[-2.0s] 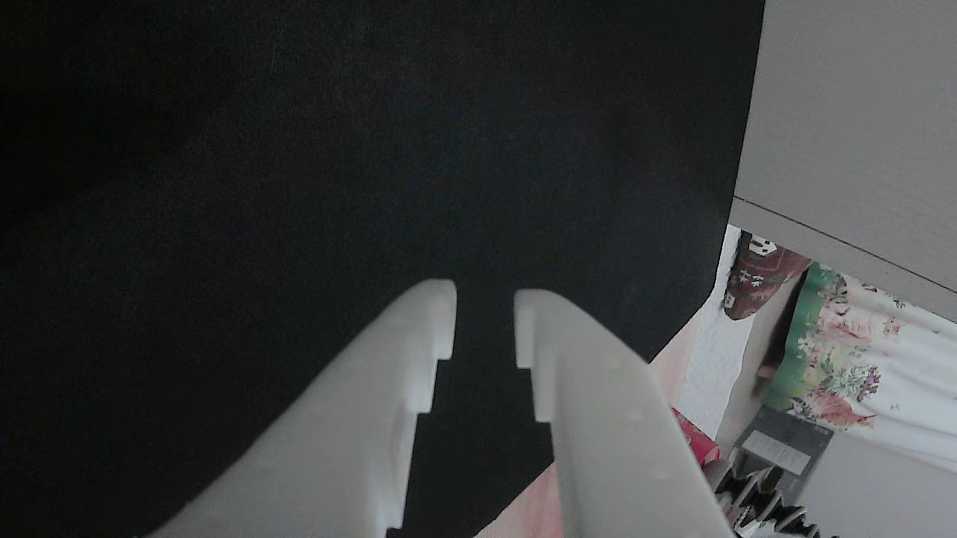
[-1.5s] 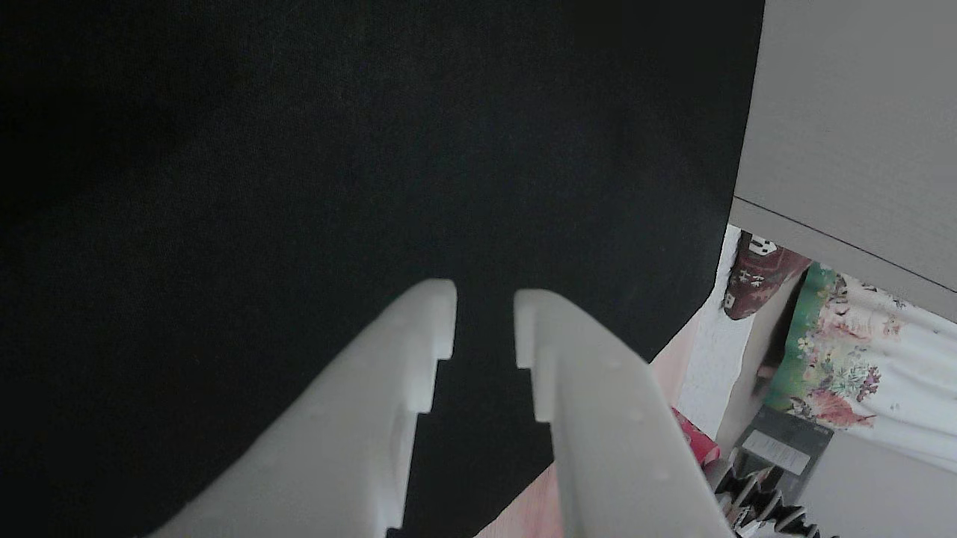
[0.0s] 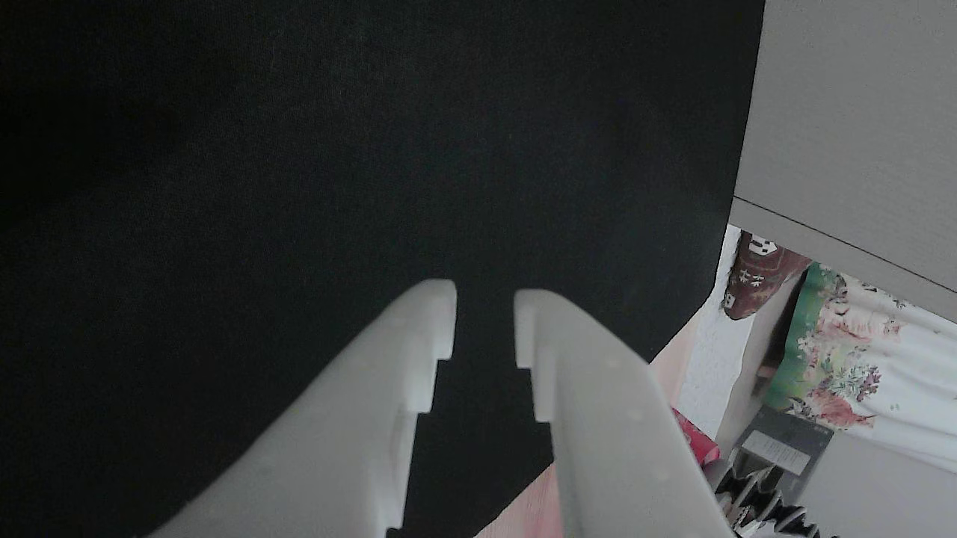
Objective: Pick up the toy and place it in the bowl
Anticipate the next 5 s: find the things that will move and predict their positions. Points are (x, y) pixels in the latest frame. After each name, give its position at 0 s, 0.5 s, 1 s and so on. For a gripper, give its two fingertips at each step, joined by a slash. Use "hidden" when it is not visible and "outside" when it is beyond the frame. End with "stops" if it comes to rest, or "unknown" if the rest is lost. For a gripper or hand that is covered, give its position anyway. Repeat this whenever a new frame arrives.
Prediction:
pink toy meat block: hidden hidden hidden hidden hidden hidden hidden (422, 30) (382, 147) (380, 211) (429, 207)

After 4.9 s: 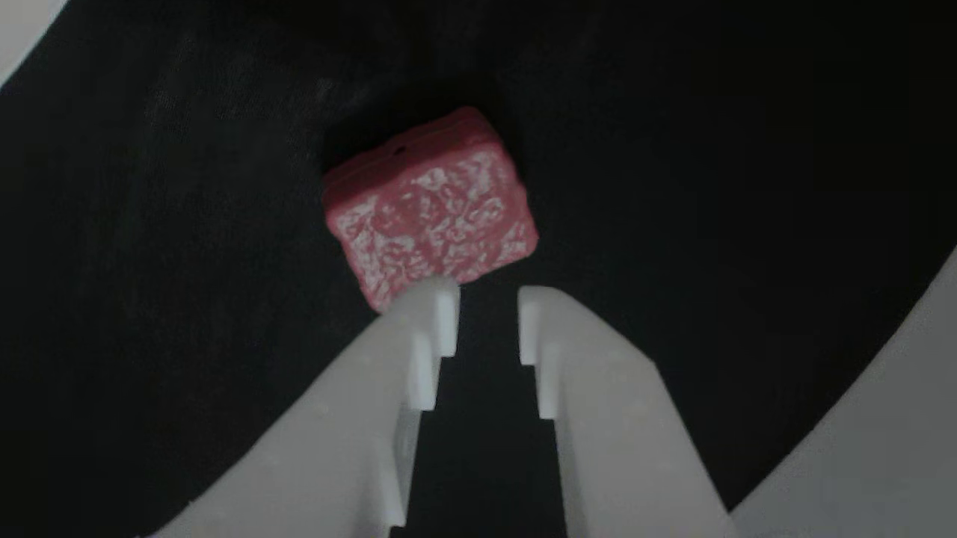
pink toy meat block: (431, 209) (425, 196) (473, 154) (610, 197) (654, 268) (658, 321) (619, 321) (580, 320) (570, 320) stops
white gripper: (446, 279)/(529, 290) (447, 279)/(531, 290) (447, 279)/(531, 290) (447, 279)/(807, 301) (447, 279)/(813, 301) (447, 279)/(807, 301) (445, 279)/(763, 299) (443, 278)/(718, 296) (440, 278)/(708, 299) stops

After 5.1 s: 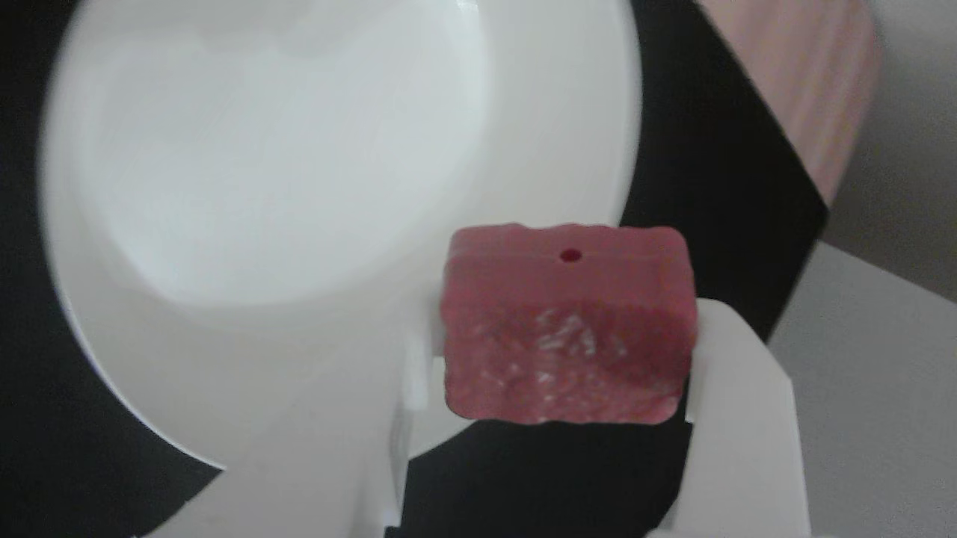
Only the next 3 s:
pink toy meat block: (568, 323) (573, 326) (486, 147) (416, 27) hidden hidden hidden
white gripper: (438, 279)/(704, 300) (443, 281)/(710, 293) (444, 281)/(713, 292) (443, 283)/(639, 294) (443, 285)/(530, 295) stops

